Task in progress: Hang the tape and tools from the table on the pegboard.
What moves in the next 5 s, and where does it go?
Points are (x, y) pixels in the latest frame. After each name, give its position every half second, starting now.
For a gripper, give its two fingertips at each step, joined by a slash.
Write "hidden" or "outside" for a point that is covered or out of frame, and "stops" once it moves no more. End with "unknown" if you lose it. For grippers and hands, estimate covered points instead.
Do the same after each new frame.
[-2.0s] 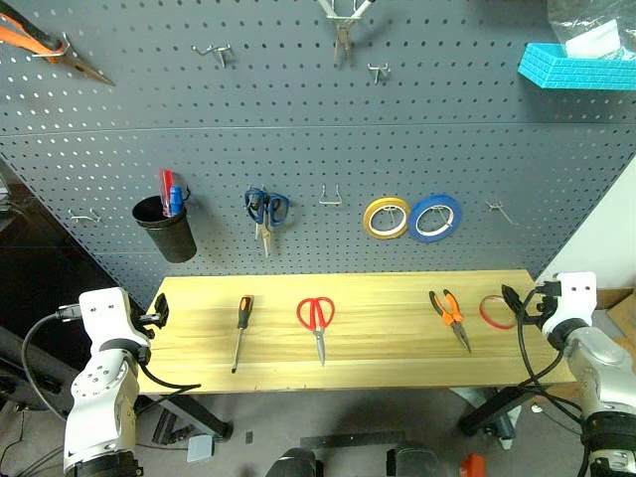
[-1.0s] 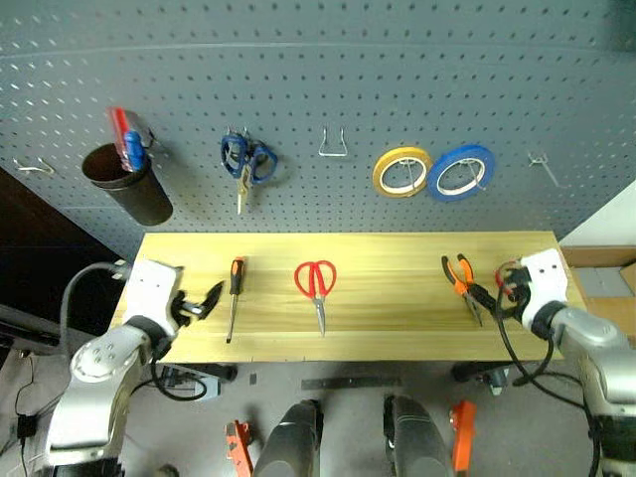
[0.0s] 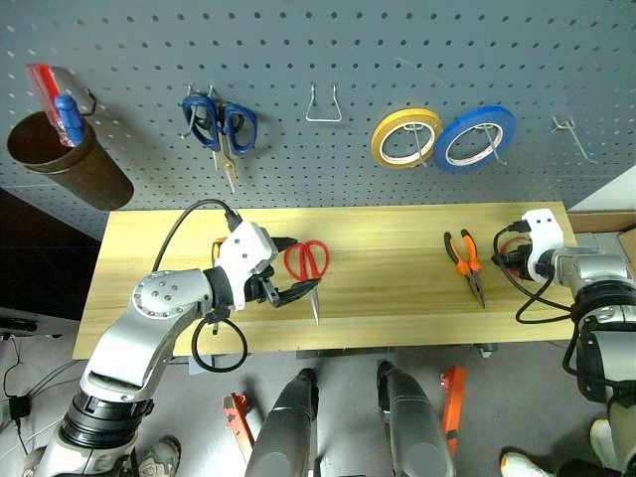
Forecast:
red tape roll: (519, 257) (532, 225) (549, 184) (566, 143) (541, 138) (525, 132) (520, 130) (518, 132) (516, 130) (513, 128) (511, 126)
orange and black pliers: (466, 263) (461, 260) (455, 256) (449, 252) (449, 252) (445, 250) (443, 248) (446, 243) (402, 234) (369, 167) (336, 100)
red-handled scissors: (309, 274) (305, 274) (300, 273) (295, 272) (295, 272) (292, 273) (291, 272) (291, 272) (288, 272) stops
orange and black screwdriver: (218, 282) (214, 283) (209, 285) (204, 286) (204, 286) (200, 287) stops
left gripper: (298, 241)/(322, 279) (315, 238)/(339, 279) (330, 229)/(353, 271) (344, 221)/(368, 264) (304, 221)/(330, 258) (284, 239)/(309, 274) (288, 241)/(312, 277) (287, 243)/(310, 279) (249, 255)/(278, 284) (236, 241)/(269, 267) (223, 227)/(259, 251)
right gripper: (494, 259)/(527, 251) (507, 229)/(531, 223) (519, 190)/(537, 187) (531, 152)/(543, 150) (476, 212)/(515, 204) (436, 257)/(477, 243) (421, 253)/(452, 241) (434, 244)/(450, 240) (385, 234)/(411, 227) (350, 165)/(378, 159) (316, 96)/(345, 92)

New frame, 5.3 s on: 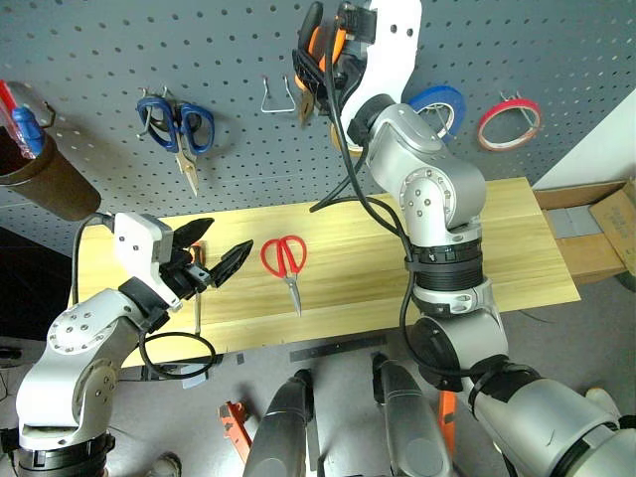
red tape roll: (510, 124) (507, 124) (502, 123) (494, 132) (487, 139) stops
orange and black pliers: (316, 60) (334, 72) (356, 87) (366, 229) (386, 299) (398, 285) (400, 280) (399, 278) (396, 279) (392, 274) (367, 240)
left gripper: (215, 219)/(253, 241) (220, 211)/(260, 234) (225, 204)/(264, 229) (238, 209)/(273, 237) (256, 230)/(285, 264) (262, 249)/(287, 284) (259, 260)/(282, 294) (258, 266)/(280, 301) (259, 266)/(282, 301) (257, 265)/(280, 299) (234, 257)/(262, 286)
right gripper: (295, 55)/(325, 52) (315, 68)/(338, 62) (341, 84)/(354, 75) (355, 242)/(369, 212) (374, 312)/(394, 282) (382, 288)/(407, 269) (379, 276)/(408, 262) (377, 276)/(408, 263) (378, 286)/(405, 272) (378, 281)/(401, 272) (355, 250)/(376, 243)

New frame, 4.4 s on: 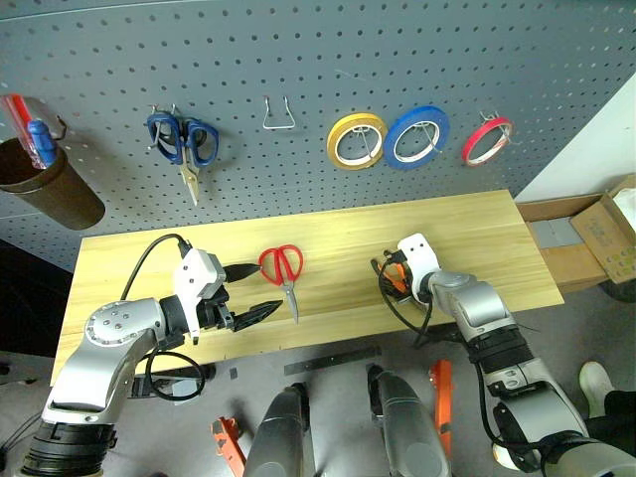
red tape roll: (487, 141) (487, 143) (488, 145) (488, 147) (491, 150) (494, 153) (492, 152) (492, 152) (490, 152) stops
orange and black pliers: (396, 280) (372, 247) (343, 200) (299, 126) (262, 88) (253, 58) (269, 55) (271, 74) (276, 90) (281, 106) (283, 112)
left gripper: (261, 266)/(283, 301) (238, 259)/(266, 288) (212, 249)/(245, 274) (185, 236)/(224, 254) (170, 226)/(214, 243) (162, 214)/(208, 231) (170, 201)/(215, 218) (178, 198)/(221, 215) (181, 201)/(225, 218) (185, 205)/(228, 221) (206, 252)/(248, 264)
right gripper: (383, 287)/(405, 277) (360, 256)/(381, 249) (333, 215)/(353, 210) (289, 151)/(311, 148) (257, 116)/(278, 112) (248, 88)/(269, 85) (259, 85)/(281, 82) (261, 92)/(287, 89) (260, 56)/(310, 52) (259, 19)/(334, 15) (303, 136)/(356, 109)

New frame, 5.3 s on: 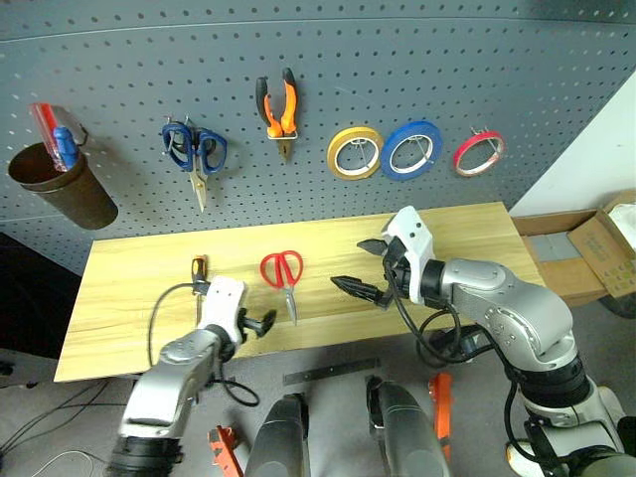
red tape roll: (478, 153) (482, 153) (486, 154) (488, 154) (489, 155) (494, 158) stops
orange and black pliers: (279, 113) (284, 112) (285, 112) (286, 112) (287, 111) (294, 112) (301, 113) stops
red-handled scissors: (284, 281) (286, 281) (276, 278) (263, 275) (245, 265) (201, 218) (168, 182) (189, 178) (201, 177) (206, 180) (206, 180)
left gripper: (234, 306)/(274, 312) (266, 301)/(303, 297) (258, 293)/(284, 291) (244, 284)/(261, 284) (225, 270)/(234, 271) (179, 229)/(189, 230) (145, 197)/(156, 198) (172, 192)/(183, 193) (184, 191)/(194, 192) (189, 195)/(198, 196) (186, 210)/(200, 210)
right gripper: (331, 278)/(357, 244) (331, 285)/(356, 250) (335, 287)/(358, 250) (337, 287)/(359, 248) (339, 285)/(360, 244) (336, 273)/(354, 227) (333, 260)/(350, 212) (330, 258)/(346, 208) (325, 251)/(344, 201) (320, 240)/(342, 190) (315, 237)/(340, 188)

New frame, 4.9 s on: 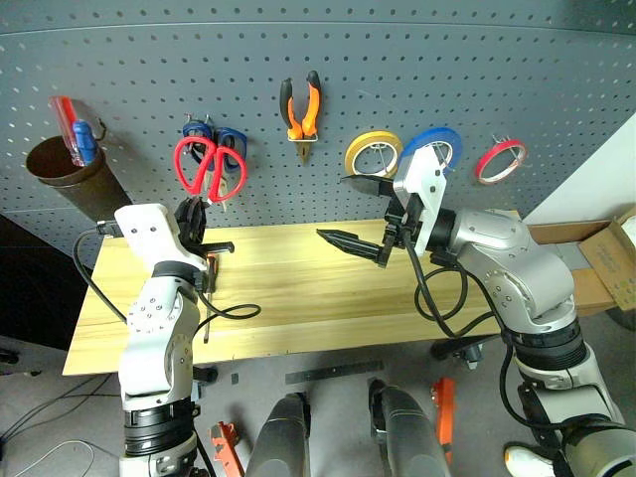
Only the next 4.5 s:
red tape roll: (500, 161) (488, 158) (487, 158) (484, 157) (481, 156) (486, 161) (488, 163) (487, 164) stops
orange and black pliers: (301, 115) (291, 116) (289, 116) (284, 115) (280, 116) (289, 118) stops
red-handled scissors: (208, 182) (200, 172) (201, 170) (195, 169) (190, 170) (199, 170) stops
orange and black screwdriver: (209, 293) (204, 295) (203, 295) (198, 296) (189, 293) (154, 194) (69, 137) (22, 124) (30, 140) (38, 156)
left gripper: (191, 197)/(200, 198) (165, 262)/(200, 260) (162, 285)/(203, 282) (176, 282)/(198, 281) (177, 280)/(190, 276) (142, 181)/(157, 179) (44, 99)/(58, 107) (0, 71)/(6, 86) (1, 82)/(12, 101) (2, 92)/(19, 115)
right gripper: (316, 231)/(341, 179) (310, 263)/(337, 224) (285, 276)/(319, 244) (272, 266)/(305, 231) (267, 255)/(295, 209) (272, 265)/(288, 209) (275, 250)/(291, 190) (274, 221)/(296, 159) (272, 214)/(294, 153) (270, 207)/(292, 147)

